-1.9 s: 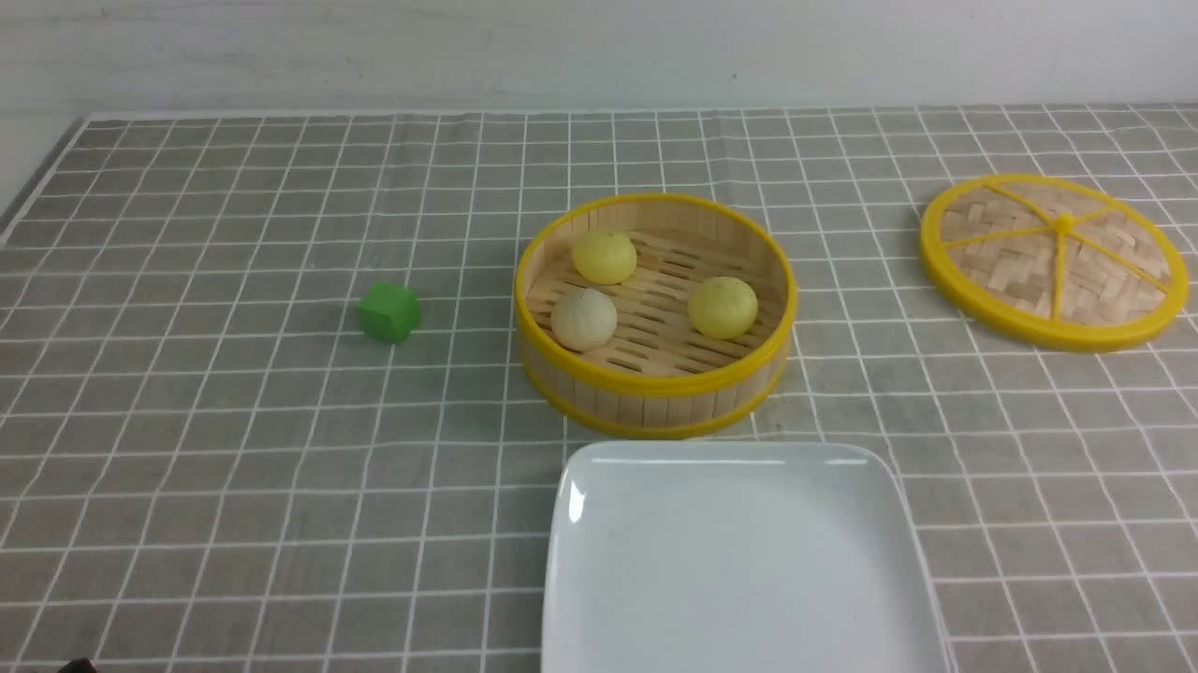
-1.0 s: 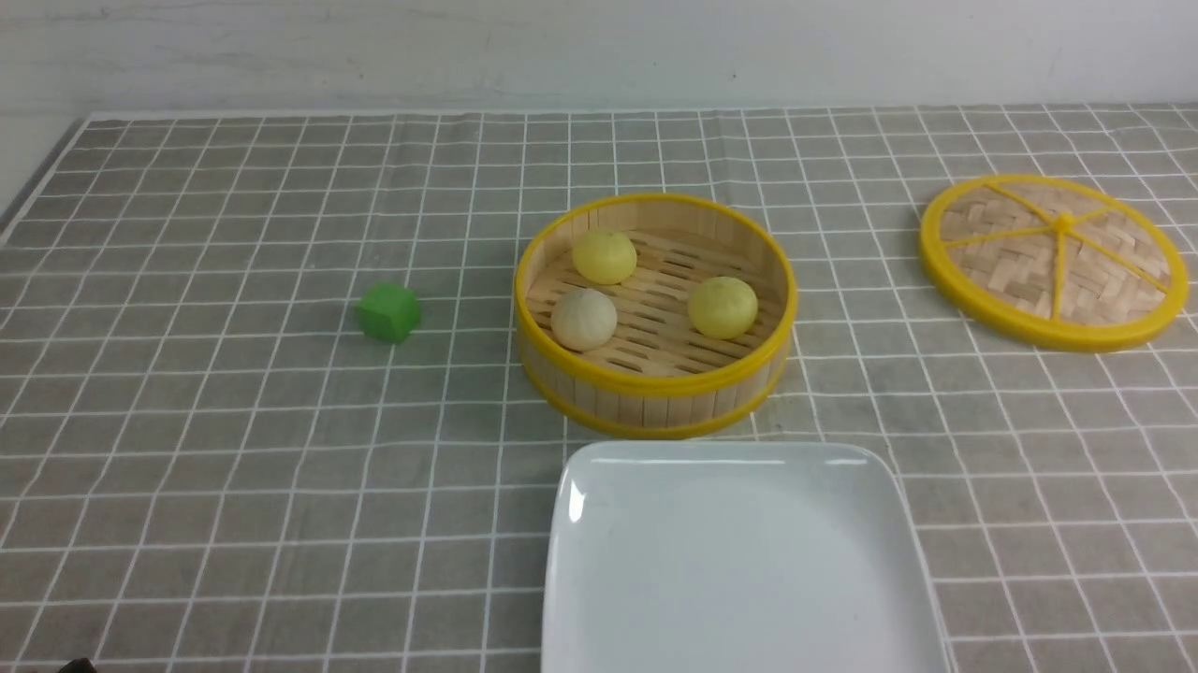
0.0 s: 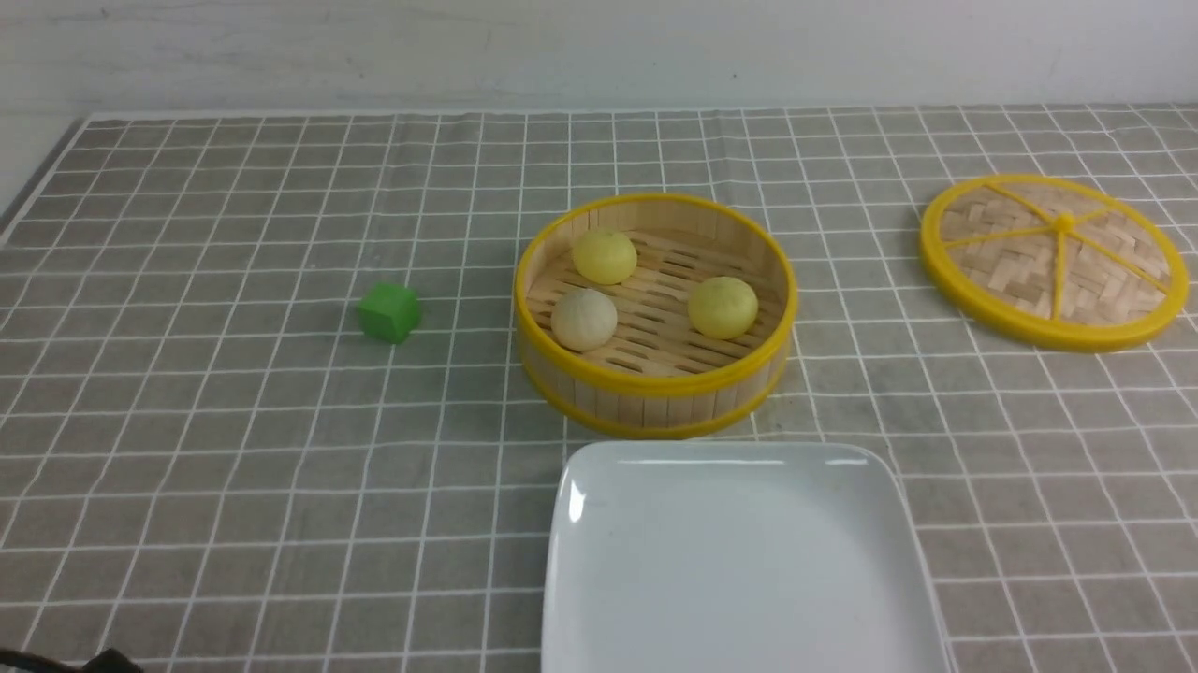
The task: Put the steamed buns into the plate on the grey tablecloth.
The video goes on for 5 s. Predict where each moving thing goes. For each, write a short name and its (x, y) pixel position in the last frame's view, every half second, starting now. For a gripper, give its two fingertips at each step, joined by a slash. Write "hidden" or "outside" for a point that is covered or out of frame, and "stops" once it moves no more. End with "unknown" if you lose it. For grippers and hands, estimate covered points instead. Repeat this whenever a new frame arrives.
yellow steamed bun: (723, 307) (723, 307) (723, 307) (723, 307) (723, 307) (729, 297) (785, 256) (842, 425) (839, 581) (850, 576) (850, 576)
robot's left gripper: outside outside/(150, 662) (126, 662)/(126, 662) (173, 633)/(179, 631) (153, 619)/(209, 597) (148, 613)/(206, 589) (133, 616)/(193, 593) (133, 622)/(193, 599) (133, 622)/(193, 599) (133, 624)/(192, 601) (147, 617)/(177, 605)
robot's right gripper: outside outside (1173, 518)/(1177, 519) (860, 359)/(879, 363) (709, 293)/(765, 276) (714, 319)/(747, 307) (762, 154)/(765, 153) (862, 482)/(868, 480) (811, 566)/(876, 556) (899, 515)/(937, 502) (1188, 596)/(1188, 596)

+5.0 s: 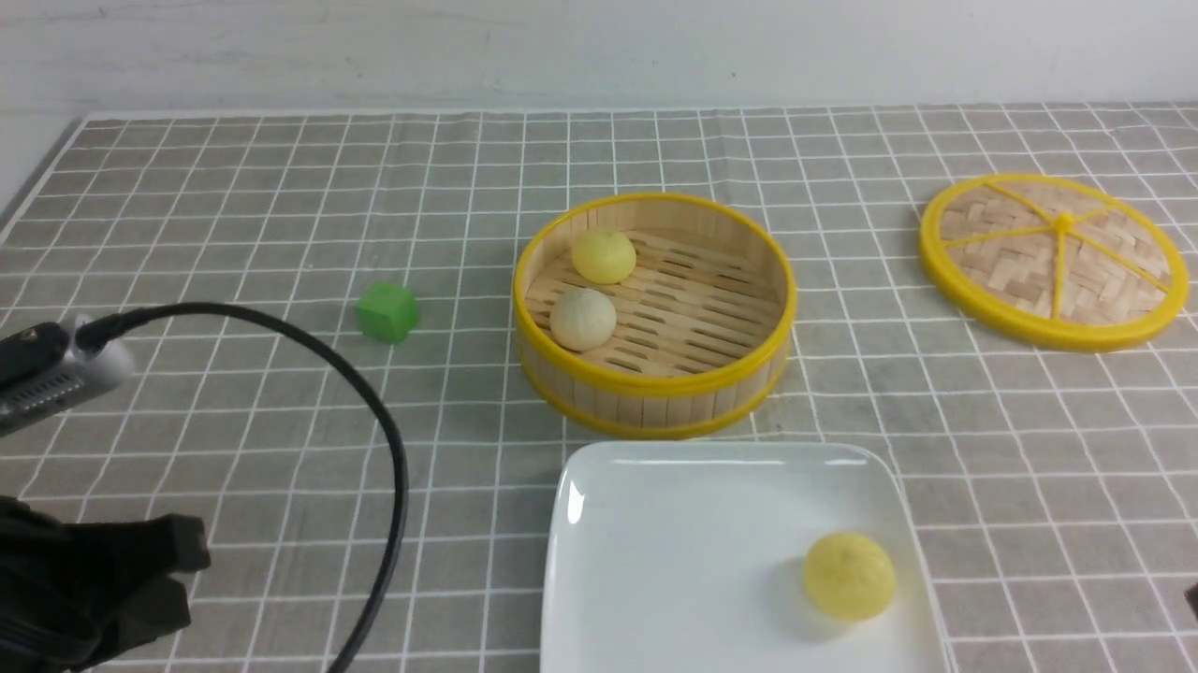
white steamed bun: (584, 318) (584, 318) (584, 318) (584, 318) (602, 377) (647, 524) (670, 588) (680, 596) stops
robot's left gripper: (147, 617)/(177, 605) (318, 379)/(321, 378) (541, 280)/(585, 274) (562, 305)/(615, 307) (580, 255)/(584, 255) (624, 512)/(628, 514) (654, 546)/(687, 554) (583, 368)/(667, 375) (570, 230)/(637, 225) (590, 254)/(644, 256) (590, 271)/(610, 273)
robot's right gripper: (1188, 596)/(1188, 596) outside outside outside outside outside outside outside stops

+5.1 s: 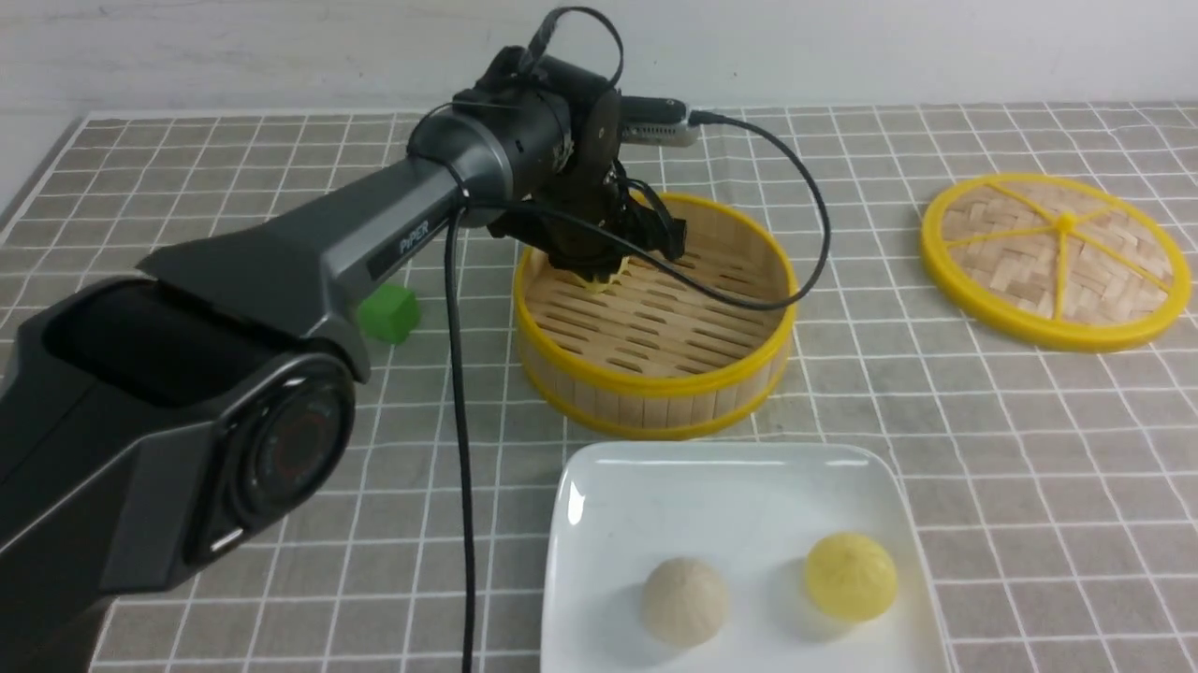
yellow steamed bun: (601, 260) (548, 86) (651, 279) (646, 374) (640, 469) (641, 513) (646, 529) stops
robot's left gripper: (595, 268)/(600, 269) (537, 84)/(541, 85) (641, 267)/(644, 267) (634, 534)/(638, 536) (632, 501)/(636, 503) (628, 490)/(665, 502) (591, 334)/(637, 347) (567, 324)/(568, 324) (567, 324)/(568, 324) (563, 325)/(567, 326) (552, 310)/(557, 312)

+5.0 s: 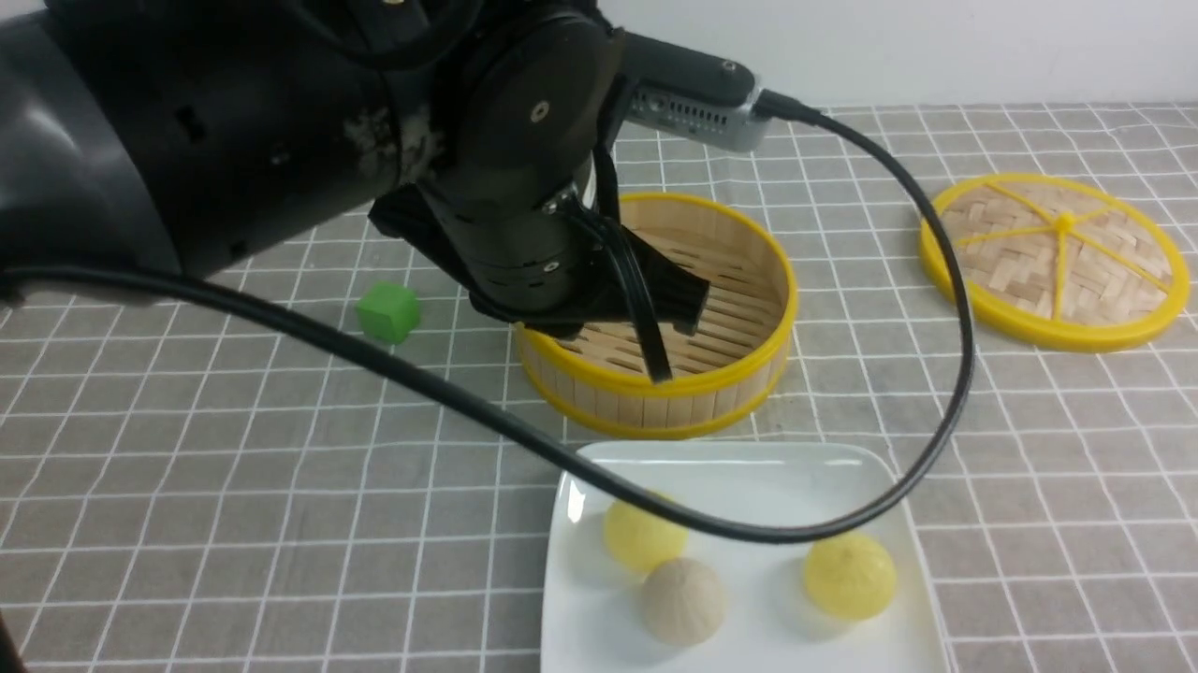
robot's left gripper: (552, 310)/(557, 312) (390, 206)/(396, 208) (200, 450)/(206, 452) (410, 489)/(415, 492) (403, 538)/(410, 542) (204, 594)/(214, 597) outside outside outside outside outside

